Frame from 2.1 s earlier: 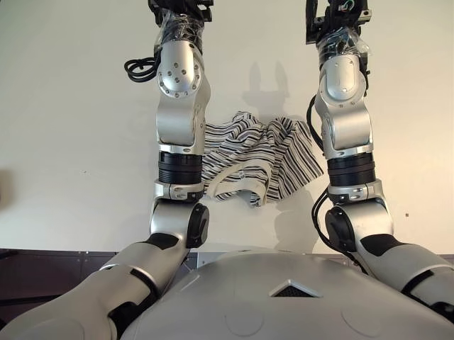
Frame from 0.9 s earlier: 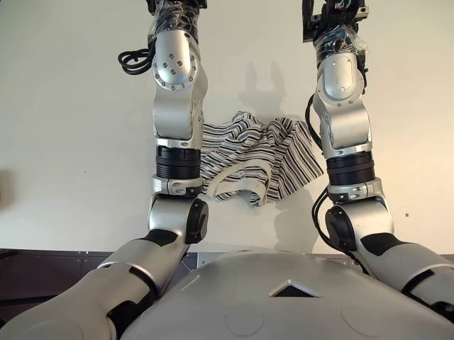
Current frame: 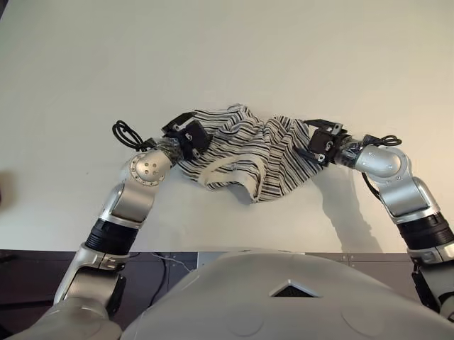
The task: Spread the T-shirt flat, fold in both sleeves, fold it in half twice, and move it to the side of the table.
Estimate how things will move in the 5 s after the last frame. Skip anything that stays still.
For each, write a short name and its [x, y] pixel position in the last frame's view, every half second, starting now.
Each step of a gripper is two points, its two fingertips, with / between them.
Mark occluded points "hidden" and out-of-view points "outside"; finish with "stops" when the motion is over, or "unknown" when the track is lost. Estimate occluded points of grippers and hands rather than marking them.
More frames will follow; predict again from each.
black and white striped T-shirt: [251, 153] [255, 140] [255, 140] [255, 140] [255, 138] [255, 134] [255, 130] [257, 88] [261, 35] [267, 27] [270, 95]
left gripper: [196, 112]/[213, 136] [144, 118]/[175, 125] [127, 115]/[146, 135] [165, 144]/[171, 170] [169, 133]/[176, 155] [168, 124]/[172, 138] [166, 115]/[169, 120] outside outside outside [128, 40]/[135, 46]
right gripper: [294, 149]/[304, 122] [333, 133]/[348, 108] [315, 157]/[323, 128] [314, 184]/[317, 159] [316, 176]/[320, 156] [320, 161]/[323, 148] [324, 147]/[326, 141] outside outside outside [397, 81]/[402, 71]

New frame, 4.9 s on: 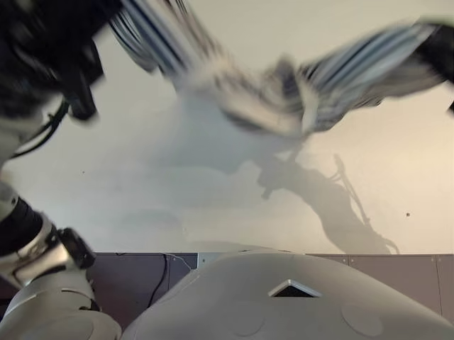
black and white striped T-shirt: [273, 79] [259, 157] [261, 143] [263, 128] [264, 117] [255, 118] [256, 119] [270, 125] [273, 124] stops
left gripper: [115, 1]/[122, 7] [179, 193]/[186, 202] [179, 145]/[192, 158] [180, 98]/[198, 115] [178, 62]/[200, 83] [164, 76]/[188, 95] [147, 110]/[169, 126] [157, 103]/[180, 117] [130, 96]/[154, 110] [157, 127]/[163, 149] [182, 137]/[179, 160]
right gripper: [415, 48]/[419, 39] [325, 211]/[334, 197] [322, 150]/[337, 136] [319, 90]/[341, 74] [316, 55]/[341, 38] [314, 123]/[332, 102] [331, 150]/[345, 127] [348, 171]/[358, 146] [333, 137]/[346, 117] [340, 96]/[368, 76] [327, 89]/[354, 69]

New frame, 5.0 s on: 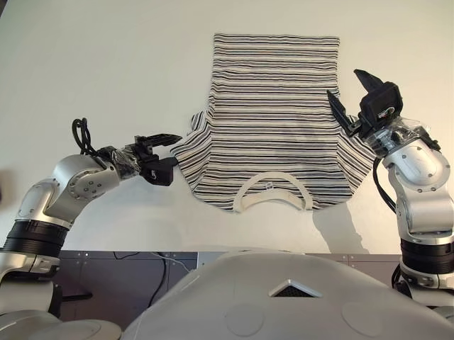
left gripper: [182, 137]/[179, 160] [177, 147]/[177, 151] [184, 142]/[183, 148] [210, 139]/[209, 148] [237, 149]/[238, 159] [152, 77]/[179, 90] [120, 76]/[149, 81] [125, 84]/[153, 88] [130, 92]/[156, 96] [141, 95]/[166, 100] [149, 103]/[171, 115]
right gripper: [327, 89]/[354, 69] [323, 93]/[350, 74] [321, 95]/[348, 76] [317, 96]/[343, 77] [313, 95]/[337, 74] [391, 162]/[399, 139] [375, 163]/[377, 138] [370, 155]/[370, 140] [365, 147]/[364, 142] [337, 144]/[333, 139] [333, 143]/[336, 126]

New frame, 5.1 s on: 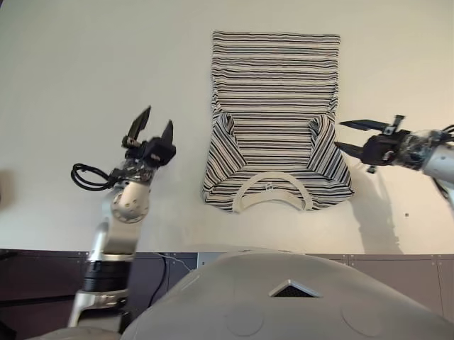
black and white striped T-shirt: [276, 121] [276, 121] [276, 121] [276, 116] [274, 103] [273, 90] [274, 78] [275, 73] [274, 74] [268, 84] [254, 108]
left gripper: [150, 106]/[171, 119] [186, 141]/[192, 164] [211, 170]/[206, 193] [213, 163]/[208, 176] [206, 117]/[204, 127] [199, 70]/[200, 77] [207, 42]/[209, 47] [192, 42]/[199, 46] [171, 43]/[183, 47] [182, 70]/[192, 76] [208, 97]/[216, 105]
right gripper: [333, 142]/[339, 123] [341, 176]/[337, 152] [347, 192]/[337, 172] [348, 166]/[341, 158] [350, 117]/[346, 110] [352, 69]/[350, 61] [328, 49]/[329, 43] [322, 48]/[330, 40] [334, 49]/[350, 33] [320, 94]/[331, 65] [281, 145]/[285, 112]

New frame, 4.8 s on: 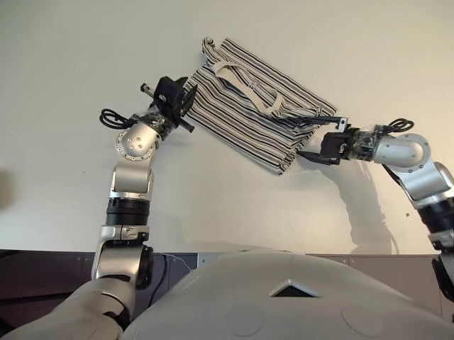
black and white striped T-shirt: [254, 108] [253, 108] [248, 109] [246, 118] [249, 123] [251, 123] [251, 123] [251, 123] [251, 124] [251, 125] [255, 118]
left gripper: [188, 76]/[197, 84] [229, 123]/[235, 131] [221, 128]/[227, 137] [206, 118]/[210, 126] [193, 105]/[198, 114] [187, 138]/[191, 153] [202, 158]/[199, 177] [220, 161]/[213, 181] [218, 175]/[214, 182] [217, 172]/[214, 178] [202, 115]/[203, 121]
right gripper: [297, 152]/[298, 120] [268, 130]/[277, 97] [289, 110]/[303, 79] [293, 140]/[300, 110] [298, 160]/[301, 130] [315, 163]/[317, 135] [312, 176]/[309, 150] [299, 183]/[292, 156] [298, 182]/[292, 164] [294, 180]/[292, 172] [307, 119]/[307, 113]

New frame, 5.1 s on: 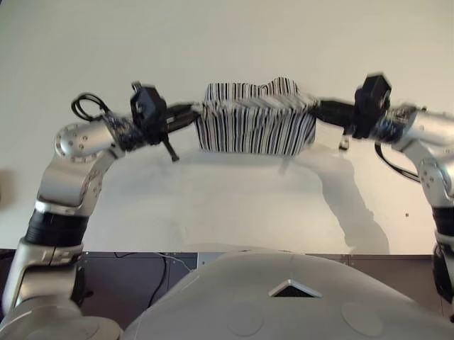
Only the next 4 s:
black and white striped T-shirt: [255, 117] [250, 110] [249, 108] [306, 103] [448, 96] [453, 106] stops
left gripper: [200, 106]/[201, 112] [204, 84]/[207, 91] [164, 71]/[172, 75] [144, 65]/[154, 66] [153, 69]/[162, 70] [194, 54]/[201, 55] [148, 0]/[162, 0] outside outside
right gripper: [309, 110]/[309, 104] [297, 86]/[301, 79] [265, 106]/[278, 92] [297, 112]/[315, 96] [426, 98]/[440, 87] outside [343, 0]/[366, 0] outside outside

